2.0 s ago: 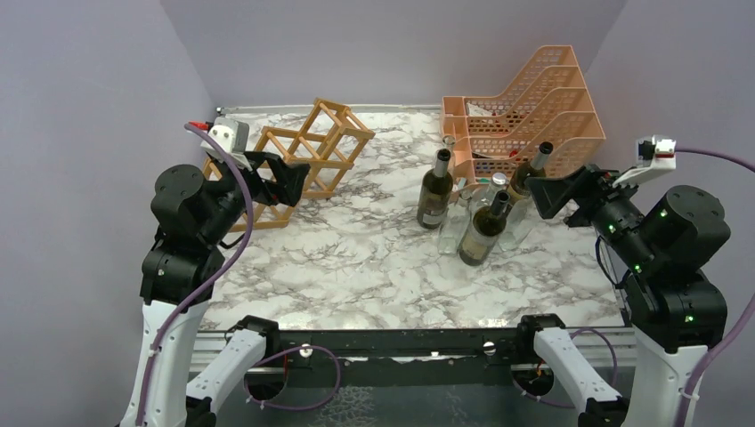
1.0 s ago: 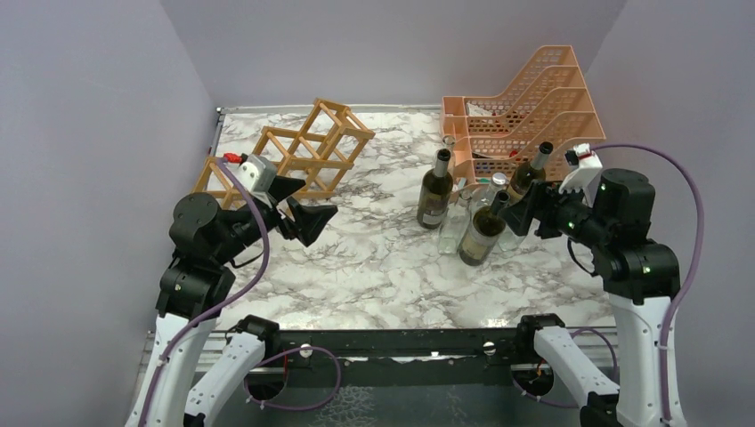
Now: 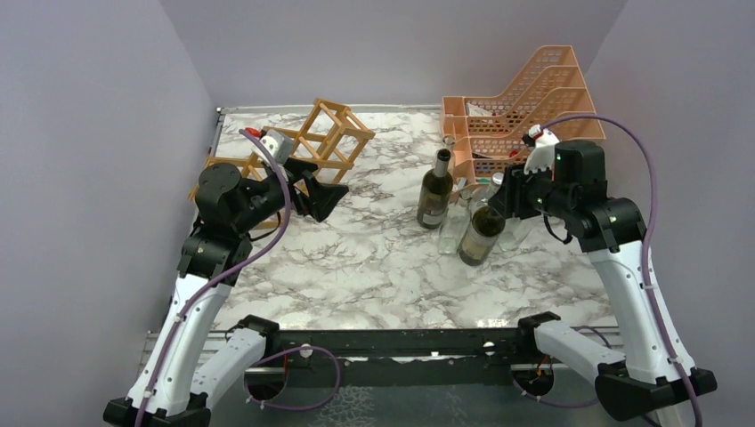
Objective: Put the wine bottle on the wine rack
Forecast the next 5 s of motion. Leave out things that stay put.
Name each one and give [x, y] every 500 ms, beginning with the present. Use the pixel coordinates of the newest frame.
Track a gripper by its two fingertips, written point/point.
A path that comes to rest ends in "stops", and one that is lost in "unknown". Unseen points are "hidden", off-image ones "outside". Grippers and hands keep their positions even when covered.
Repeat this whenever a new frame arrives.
green wine bottle with pale label: [483, 232] [481, 242] [458, 257] [431, 252] [426, 247] [429, 252] [427, 256] [429, 255] [427, 245] [411, 208] [394, 172]
robot's left gripper: [319, 165]/[348, 186] [329, 167]/[354, 189] [354, 182]/[373, 209] [395, 235]/[407, 263] [401, 236]/[414, 262] [425, 243]/[433, 272] [437, 242]/[443, 272] [441, 238]/[447, 268] [444, 238]/[448, 266] [430, 178]/[438, 215] [402, 150]/[405, 178]
robot's right gripper: [490, 201]/[504, 198] [493, 206]/[504, 203] [481, 228]/[489, 222] [455, 210]/[460, 204] [447, 199]/[452, 194] [445, 196]/[448, 189] [443, 196]/[446, 190] [446, 199]/[448, 192] [450, 208]/[455, 191] [473, 191]/[483, 163] [430, 167]/[448, 150]

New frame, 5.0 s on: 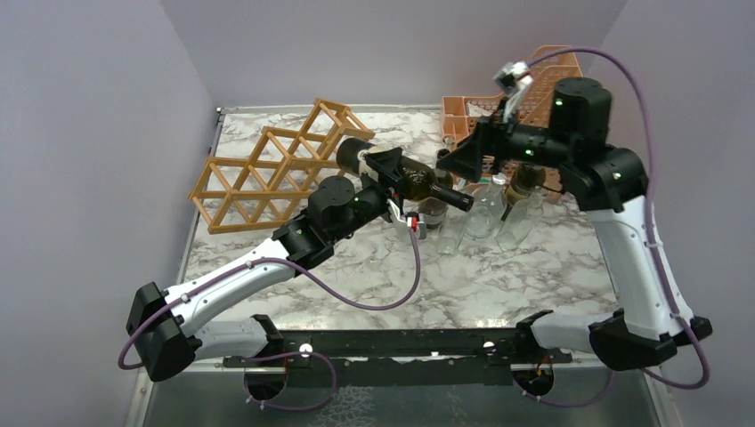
green wine bottle with pale label: [395, 172] [382, 166] [379, 164] [375, 166] [375, 170] [380, 169] [374, 182] [363, 211] [352, 206] [343, 203] [331, 197]
robot's left gripper: [403, 151]/[406, 179] [395, 145]/[395, 170] [394, 146]/[393, 170] [393, 150]/[390, 173] [388, 155]/[388, 181] [374, 155]/[379, 188] [308, 154]/[349, 184] [299, 162]/[342, 179] [284, 162]/[329, 168] [290, 160]/[335, 167] [291, 150]/[337, 157]
robot's right gripper: [437, 163]/[455, 147] [424, 192]/[446, 170] [420, 201]/[431, 188] [414, 207]/[422, 198] [413, 208]/[421, 200] [416, 205]/[424, 198] [403, 218]/[412, 212] [385, 244]/[394, 238] [370, 239]/[378, 234] [358, 236]/[367, 231] [345, 226]/[354, 222]

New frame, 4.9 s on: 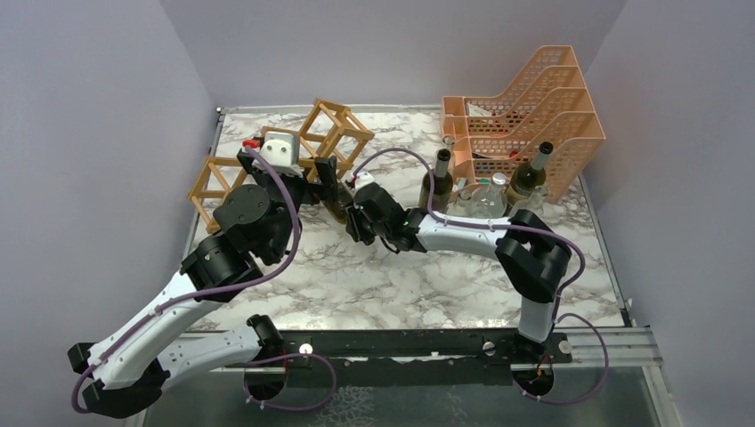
green wine bottle with pale label: [333, 198] [323, 193] [318, 188] [318, 184] [332, 171] [337, 166] stops
wooden wine rack: [282, 169] [273, 165] [270, 163] [272, 162] [293, 151] [301, 147] stops
robot's left gripper: [288, 151]/[335, 157] [297, 148]/[344, 157] [295, 145]/[342, 154] [296, 145]/[343, 155] [296, 146]/[343, 156] [298, 147]/[345, 157] [300, 140]/[347, 154] [315, 137]/[358, 152] [318, 161]/[354, 171] [330, 175]/[363, 186] [330, 174]/[362, 187]
robot's right gripper: [347, 228]/[356, 223] [333, 218]/[341, 214] [326, 210]/[335, 207] [318, 201]/[326, 199] [338, 195]/[347, 194] [328, 192]/[352, 187] [335, 169]/[362, 165] [391, 163]/[421, 156] [426, 159]/[458, 156] [431, 159]/[454, 158] [436, 157]/[447, 155]

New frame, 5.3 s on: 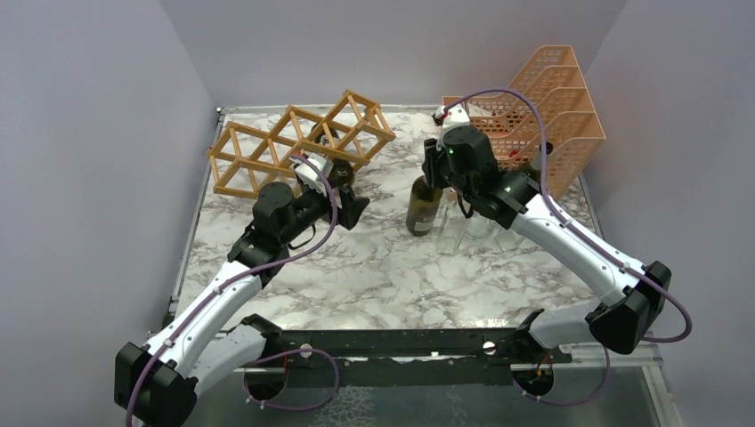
green wine bottle with brown label: [425, 201] [409, 205] [397, 213] [390, 219] [393, 203] [400, 172] [404, 160] [402, 158] [400, 156] [398, 155] [419, 139]
robot's left gripper: [339, 181]/[368, 198] [357, 187]/[382, 207] [380, 197]/[401, 222] [392, 205]/[408, 232] [398, 201]/[408, 230] [413, 140]/[421, 174] [423, 146]/[420, 172] [425, 151]/[416, 170] [425, 148]/[415, 165] [425, 149]/[413, 167] [425, 136]/[417, 162]
robot's right gripper: [425, 165]/[436, 162] [414, 164]/[424, 160] [404, 172]/[413, 167] [397, 178]/[405, 172] [409, 188]/[427, 172] [452, 172]/[473, 153] [434, 180]/[457, 165] [429, 207]/[449, 195] [420, 215]/[436, 206] [419, 209]/[427, 205] [429, 200]/[438, 196]

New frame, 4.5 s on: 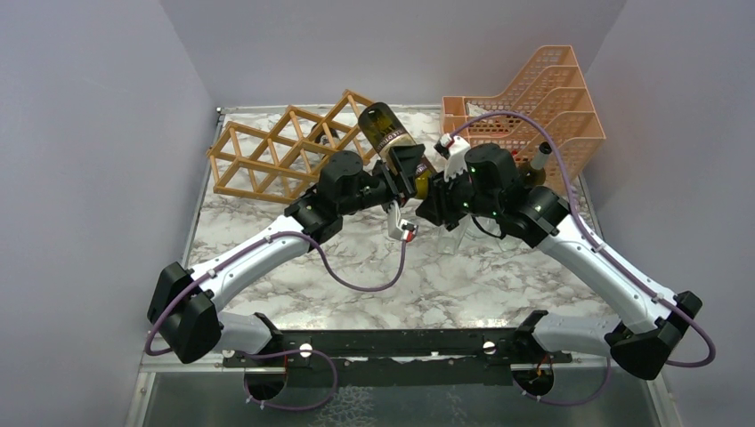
green wine bottle with brown label: [398, 155] [420, 139] [435, 122] [413, 127] [377, 178] [347, 213] [334, 227] [323, 223] [311, 212] [300, 202] [291, 192]
robot's left gripper: [425, 149]/[413, 167] [425, 136]/[417, 161] [390, 111]/[406, 147] [276, 85]/[319, 95] [218, 138]/[254, 127] [231, 162]/[254, 155] [249, 168]/[267, 162] [240, 175]/[266, 166] [234, 162]/[263, 155] [238, 158]/[270, 152] [245, 159]/[277, 154]
robot's right gripper: [419, 209]/[427, 205] [429, 200]/[439, 196] [437, 179]/[447, 176] [415, 185]/[424, 182] [395, 232]/[402, 228] [369, 265]/[375, 260] [361, 277]/[368, 272] [339, 264]/[347, 261] [326, 255]/[334, 252] [307, 241]/[315, 238] [299, 233]/[307, 230]

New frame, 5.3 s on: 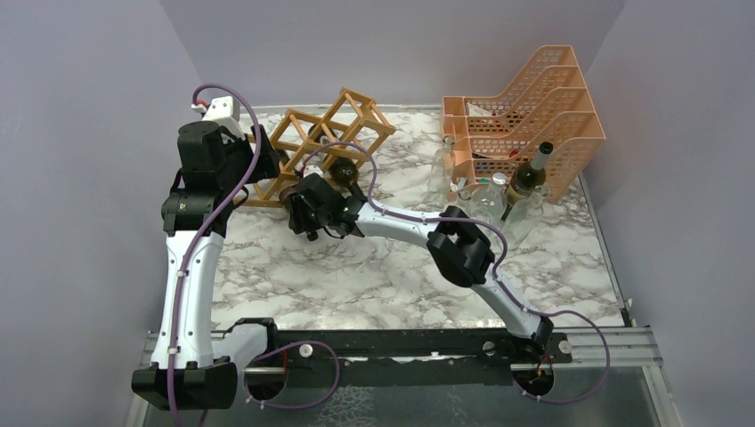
clear glass bottle: [453, 223] [453, 223] [453, 223] [453, 223] [453, 223] [452, 224] [448, 228] [440, 238] [424, 250] [402, 242] [400, 239]
robot's left gripper: [246, 159]/[278, 155] [247, 159]/[279, 155] [246, 159]/[278, 155] [261, 153]/[294, 155] [296, 165]/[325, 178] [307, 162]/[333, 179] [323, 171]/[345, 186] [379, 202]/[398, 221] [399, 222]/[415, 248] [401, 223]/[414, 254] [409, 228]/[418, 259]
robot's right gripper: [290, 227]/[305, 222] [285, 222]/[306, 215] [288, 216]/[312, 207] [333, 197]/[358, 183] [423, 167]/[456, 161] [451, 190]/[477, 190] [455, 198]/[467, 198] [444, 209]/[454, 206] [430, 214]/[439, 211] [419, 216]/[428, 212] [418, 210]/[426, 205]

